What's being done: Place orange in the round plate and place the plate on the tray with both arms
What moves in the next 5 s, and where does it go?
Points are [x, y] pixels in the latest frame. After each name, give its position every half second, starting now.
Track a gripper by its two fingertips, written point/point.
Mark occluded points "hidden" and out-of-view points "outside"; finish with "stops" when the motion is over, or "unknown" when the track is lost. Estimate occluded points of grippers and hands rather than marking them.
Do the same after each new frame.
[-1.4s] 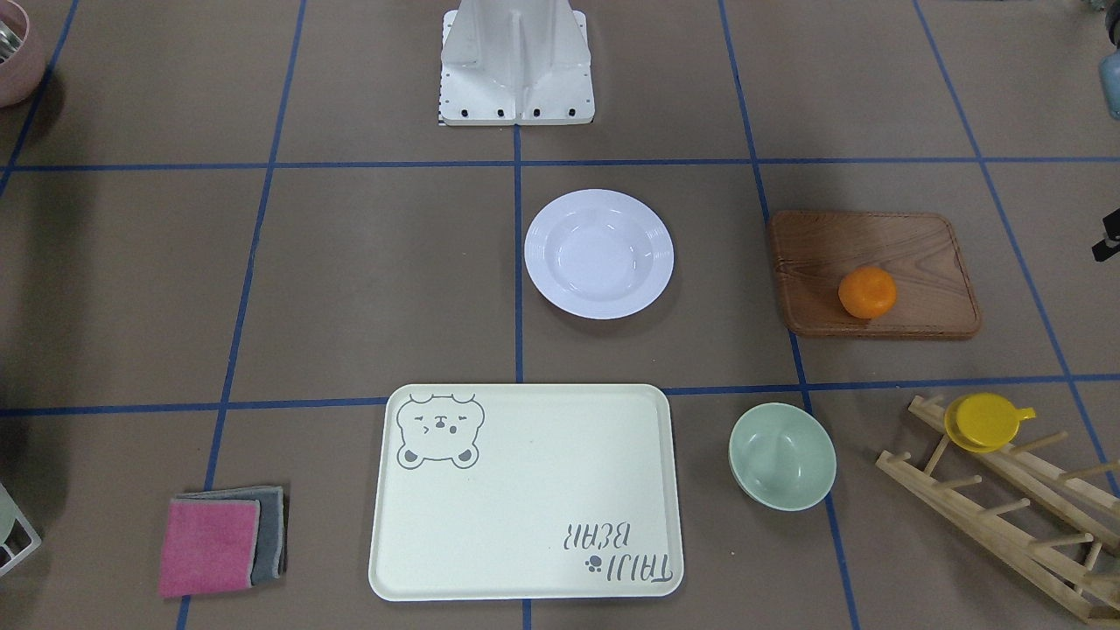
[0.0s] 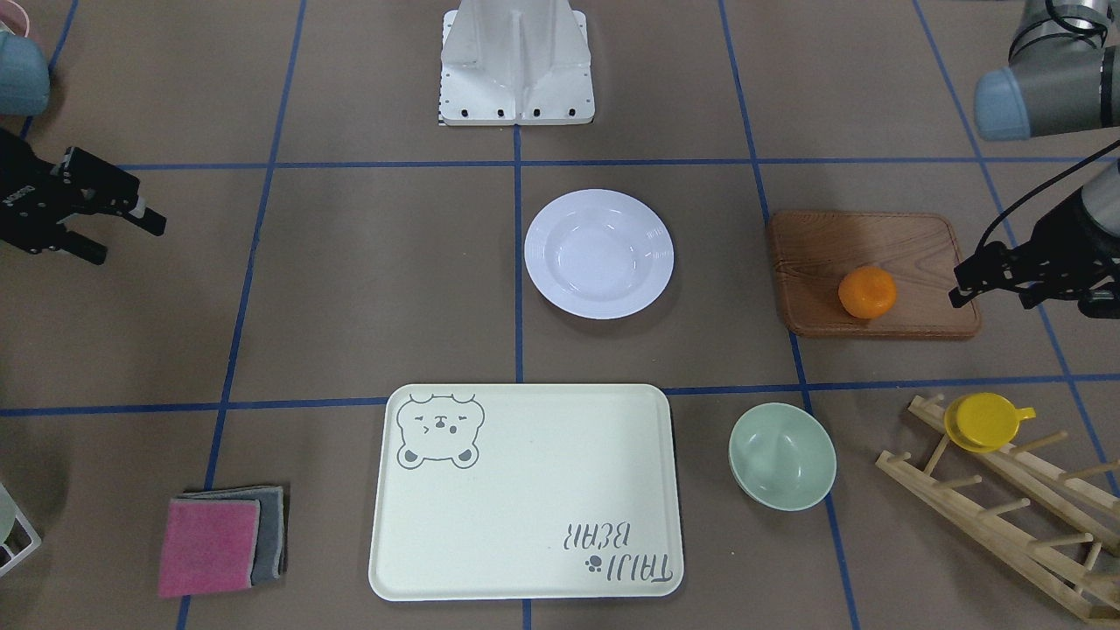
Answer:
orange: [866, 292] [866, 292] [866, 292] [866, 292] [866, 292] [836, 286] [756, 271] [692, 259] [659, 253] [626, 248] [623, 247]
robot's left gripper: [1022, 303]/[956, 301] [957, 302]/[896, 302] [931, 299]/[872, 302] [914, 295]/[858, 299] [890, 295]/[839, 300] [871, 294]/[829, 298] [793, 280]/[748, 286] [677, 246]/[632, 252] [649, 247]/[604, 253] stops
robot's right gripper: [164, 229]/[109, 257] [365, 198]/[329, 220] [428, 180]/[393, 203] [446, 176]/[412, 200] [453, 173]/[419, 197] [471, 164]/[438, 190] [516, 172]/[485, 202] [523, 201]/[489, 226] [539, 220]/[503, 241] [552, 231]/[515, 251] [568, 237]/[531, 255]

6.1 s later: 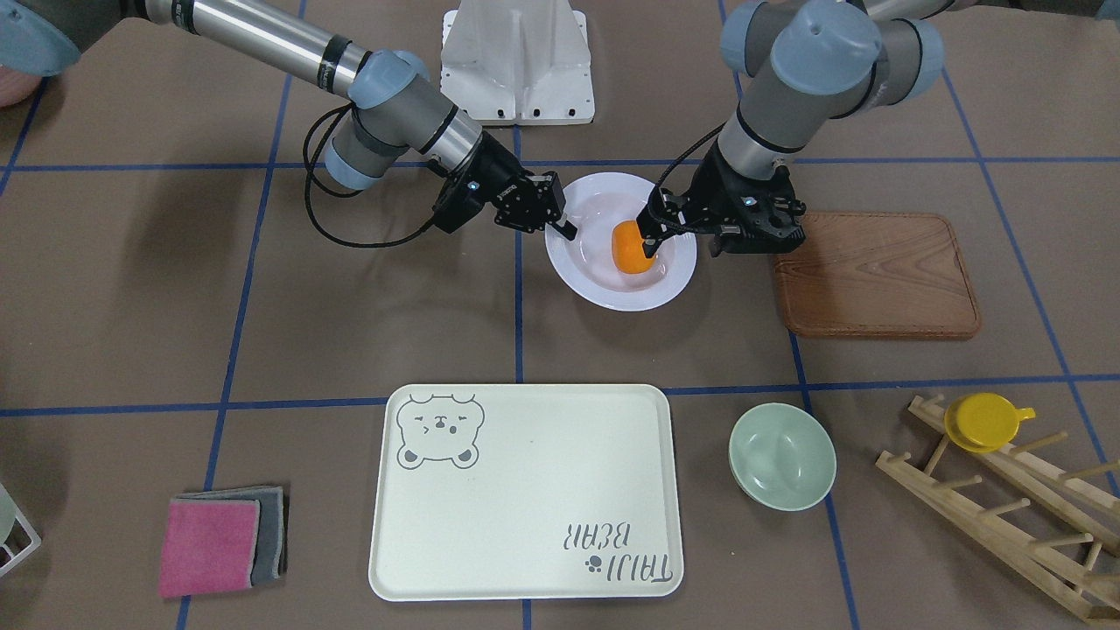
orange: [637, 247] [634, 316] [625, 394] [599, 465] [568, 490] [541, 513] stops
white round plate: [619, 241] [606, 305] [590, 378] [566, 446] [543, 467] [521, 486] stops
robot's left gripper: [710, 252]/[650, 251] [739, 260]/[678, 258] [818, 282]/[753, 275] [834, 286]/[768, 278] [836, 286]/[769, 278] [840, 287]/[774, 279] [879, 291]/[811, 281] [1031, 281]/[957, 262] outside/[1057, 241] outside/[1080, 225] outside/[1088, 216]
robot's right gripper: [573, 234]/[569, 236] [570, 252]/[566, 254] [541, 355]/[537, 356] [503, 432]/[498, 430] [484, 450]/[466, 440] [450, 406]/[404, 395] [346, 335]/[297, 337] [135, 321]/[69, 344] outside outside outside

